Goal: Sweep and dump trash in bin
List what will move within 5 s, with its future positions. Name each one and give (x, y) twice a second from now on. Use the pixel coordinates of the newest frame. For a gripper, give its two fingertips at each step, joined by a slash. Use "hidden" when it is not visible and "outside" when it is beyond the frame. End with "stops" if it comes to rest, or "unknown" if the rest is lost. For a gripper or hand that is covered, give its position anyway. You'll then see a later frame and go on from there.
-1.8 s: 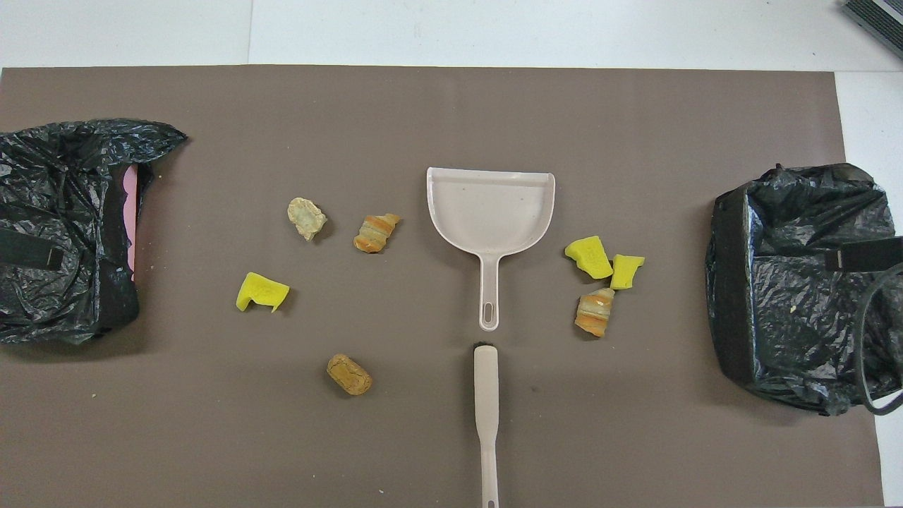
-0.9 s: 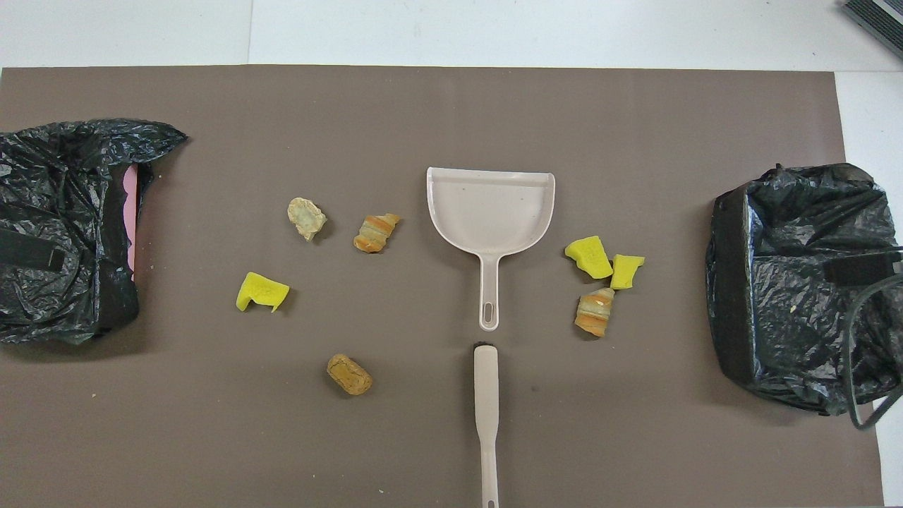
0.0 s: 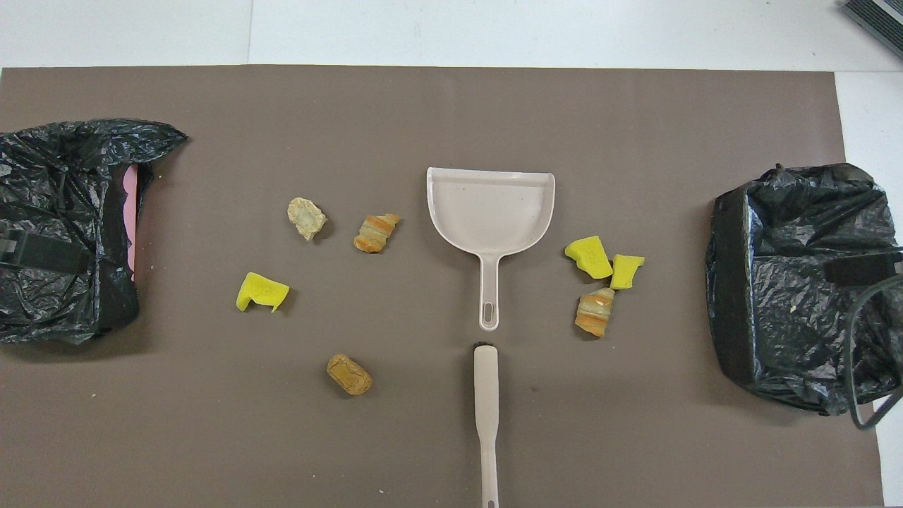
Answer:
robot's left gripper: (80, 262)/outside (157, 289)/(75, 266) (278, 366)/(201, 342) (408, 399)/(338, 384) (473, 441)/(411, 429) (511, 457)/(454, 451) (514, 472)/(460, 466) (515, 480)/(468, 476) (515, 483)/(469, 480) (501, 486)/(483, 485) (484, 491)/(468, 490)

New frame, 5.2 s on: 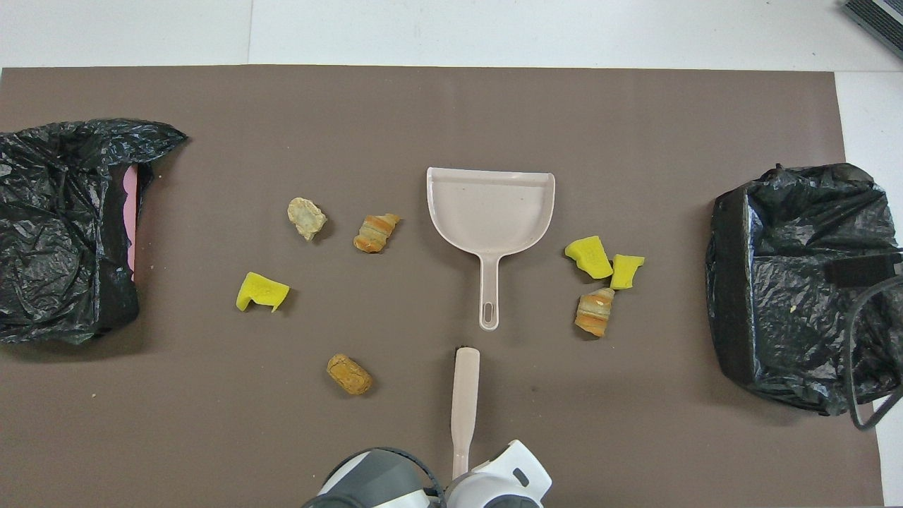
beige dustpan: (490, 226) (490, 226) (490, 226) (490, 226) (490, 226) (490, 226) (490, 226) (492, 217) (513, 199) (508, 221) (490, 258)
beige hand brush: (463, 430) (378, 394) (286, 359) (224, 367) (251, 359) (291, 318) (288, 348) (321, 418) (370, 429) (376, 373) (364, 300)
yellow sponge scrap: (262, 291) (262, 291) (262, 291) (262, 291) (262, 291) (302, 269) (311, 267) (310, 268) (310, 268) (310, 268) hidden
robot's left gripper: (466, 494)/(450, 492) (383, 452)/(366, 453) (284, 397)/(266, 400) (231, 409)/(212, 416) (285, 392)/(271, 402) (335, 337)/(323, 348) (326, 382)/(311, 392) (369, 434)/(357, 448) (425, 427)/(420, 444) (432, 367)/(430, 383) (420, 295)/(417, 311)
robot's right gripper: outside/(833, 272) (851, 259)/(770, 268) (651, 233)/(585, 233) (537, 246)/(483, 247) (518, 281)/(467, 284) (521, 284)/(469, 286) (507, 291)/(473, 294) (513, 281)/(495, 283) (578, 251)/(564, 265) (587, 233)/(582, 251) (560, 249)/(560, 267)

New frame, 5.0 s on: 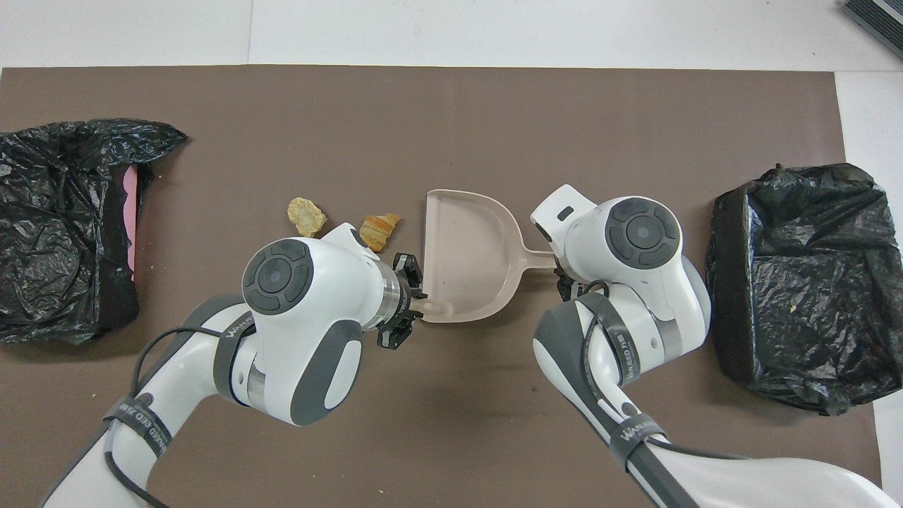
beige dustpan: (490, 258) (487, 284) (474, 285) (467, 282) (466, 282) (466, 282) (466, 282) (466, 282) (481, 281) (534, 280) (527, 314)
beige hand brush: (364, 299) (360, 311) (319, 316) (260, 267) (293, 276) (377, 296) (438, 309) (368, 309) (356, 356) (389, 398) (431, 412)
yellow sponge scrap: hidden hidden hidden (312, 254) (328, 255) (397, 261) hidden (439, 357) (439, 357) (451, 342) (448, 347)
pale bread chunk: (306, 217) (306, 217) hidden (306, 217) (320, 220) (398, 244) (457, 279) (439, 287) (454, 288) (510, 289) (500, 326)
striped croissant piece: (375, 233) (375, 233) (375, 233) (375, 233) (380, 231) (419, 229) (469, 250) (465, 250) (477, 248) (526, 246) (515, 280)
brown nugget: hidden hidden (353, 267) (353, 267) (362, 270) (421, 290) (462, 313) (459, 316) (479, 315) (539, 315) (531, 347)
robot's left gripper: (420, 295)/(417, 310) (418, 323)/(409, 337) (361, 349)/(347, 358) (275, 309)/(259, 313) (297, 319)/(281, 319) (374, 355)/(359, 352) (422, 370)/(406, 365) (366, 357)/(349, 355) (375, 404)/(358, 409) (423, 438)/(409, 447) (467, 447)/(454, 457)
robot's right gripper: (560, 250)/(560, 268) (558, 279)/(557, 297) (549, 282)/(548, 300) (541, 287)/(538, 304) (540, 287)/(538, 305) (540, 287)/(537, 305) (540, 287)/(537, 305) (540, 286)/(537, 304) (557, 275)/(556, 293) (619, 263)/(621, 282) (605, 299)/(608, 317)

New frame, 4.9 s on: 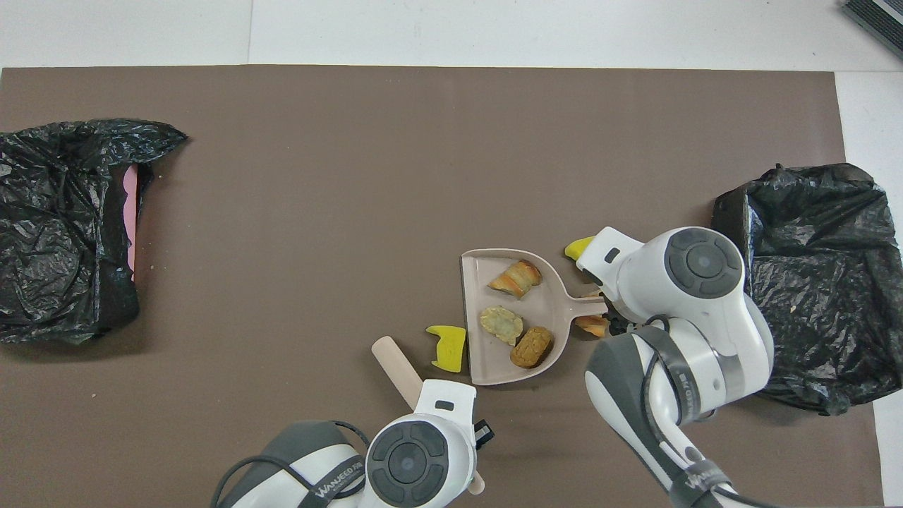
beige dustpan: (528, 312) (522, 323) (522, 323) (522, 323) (523, 322) (545, 297) (616, 260) (771, 272) (877, 289) (901, 310) (901, 316)
beige hand brush: (427, 413) (458, 400) (503, 392) (512, 393) (481, 421) (445, 450) (454, 485) (452, 479) stops
yellow sponge scrap: (447, 347) (451, 346) hidden (477, 350) (478, 349) (497, 320) (555, 285) (708, 295) (810, 313) (819, 342) (801, 351)
pale bread chunk: (501, 325) (496, 333) (508, 328) (509, 328) (509, 328) (530, 302) (595, 267) (751, 280) (851, 298) (858, 322) (855, 336)
striped croissant piece: (515, 278) (512, 289) (512, 288) (512, 288) (513, 287) (538, 262) (610, 223) (775, 238) (881, 258) (882, 279) (863, 293)
brown nugget: (532, 346) (525, 357) (529, 357) (529, 357) (528, 357) (546, 334) (605, 308) (757, 323) (861, 341) (878, 360) (876, 371)
robot's left gripper: (464, 449)/(451, 459) (490, 440)/(476, 448) (537, 438)/(522, 444) (547, 432)/(531, 439) (515, 478)/(498, 484) (463, 507)/outside outside outside outside (478, 474)/(423, 477) (425, 334)/(367, 336)
robot's right gripper: (605, 295)/(607, 313) (599, 309)/(601, 327) (600, 308)/(602, 327) (600, 308)/(602, 327) (600, 308)/(602, 326) (625, 293)/(625, 311) (710, 277)/(705, 298) outside outside outside outside

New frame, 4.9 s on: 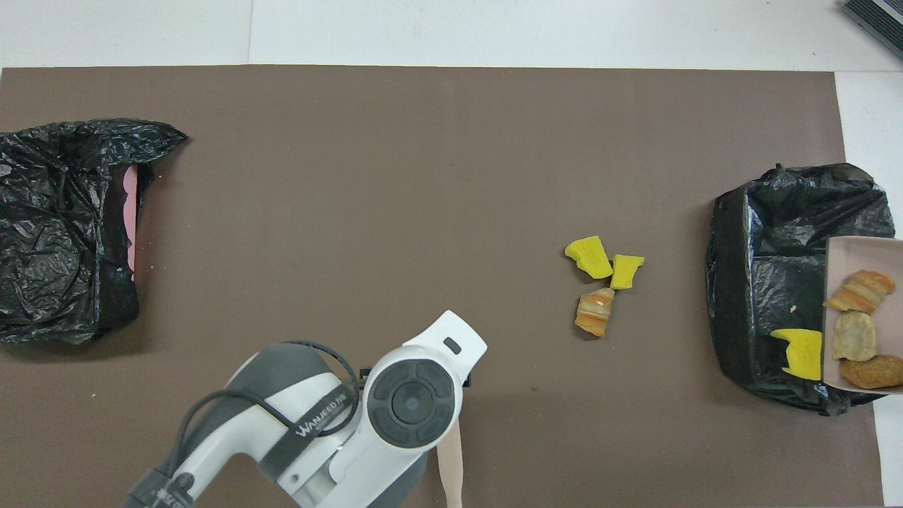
beige dustpan: (900, 316) (902, 315) (902, 314) (902, 308) (902, 298) (878, 276) (752, 219) (614, 193) (515, 172) (463, 187) (434, 202)
pale bread chunk: (854, 336) (858, 337) (851, 328) (792, 275) stops
striped croissant piece: (861, 292) (868, 294) (865, 300) (821, 329) (821, 329) (821, 329) (821, 329) hidden (821, 329) stops
brown nugget: (873, 371) (882, 372) (877, 370) (818, 360) (818, 360) (818, 360) (818, 360) hidden (818, 360) stops
robot's left gripper: (445, 369)/(387, 371) (355, 271)/(291, 272) (249, 253)/(176, 251) (137, 269)/(56, 261) (88, 256)/(6, 252) (66, 250)/outside (67, 257)/outside stops
robot's right gripper: outside outside outside outside outside outside (857, 270)/(839, 291) (672, 264)/(651, 276) (540, 246)/(519, 251) (464, 251)/(444, 254) (448, 262)/(430, 264)

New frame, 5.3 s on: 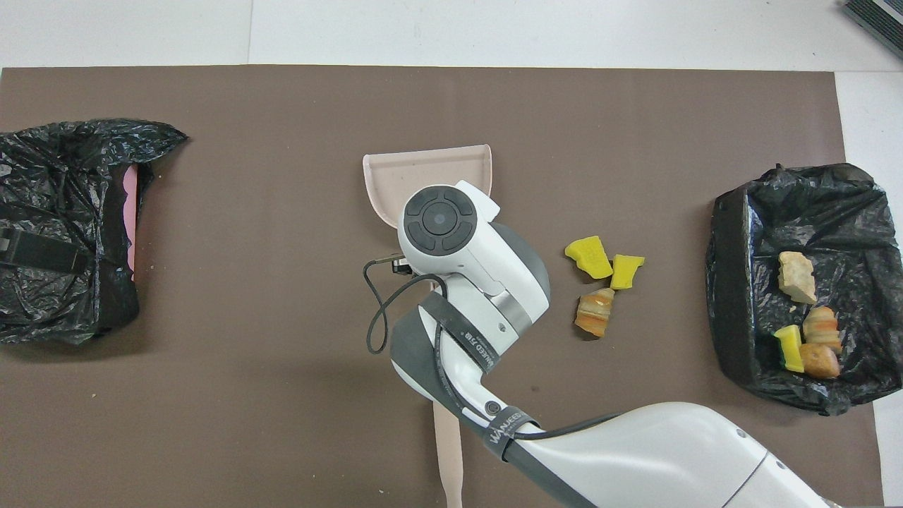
beige dustpan: (430, 206) (430, 206) (430, 206) (430, 206) (430, 206) (430, 206) (430, 206) (430, 206) (428, 207) (415, 217) (413, 237)
beige hand brush: (450, 476) (450, 476) (450, 476) (450, 476) (450, 476) (450, 476) (450, 476) (449, 475) (446, 471) (477, 443) (549, 399)
robot's left gripper: (74, 262)/outside (98, 250)/(13, 236) (240, 239)/(166, 227) (352, 249)/(286, 241) (427, 255)/(370, 253) (445, 248)/(391, 249) (458, 254)/(406, 257) (457, 265)/(412, 267) (436, 257)/(415, 258) (418, 264)/(399, 262) (389, 293)/(373, 282)
robot's right gripper: (455, 262)/(425, 267) (484, 289)/(425, 297) (486, 414)/(423, 426) (495, 499)/outside outside outside outside outside outside (485, 500)/(469, 502) (580, 439)/(563, 441)

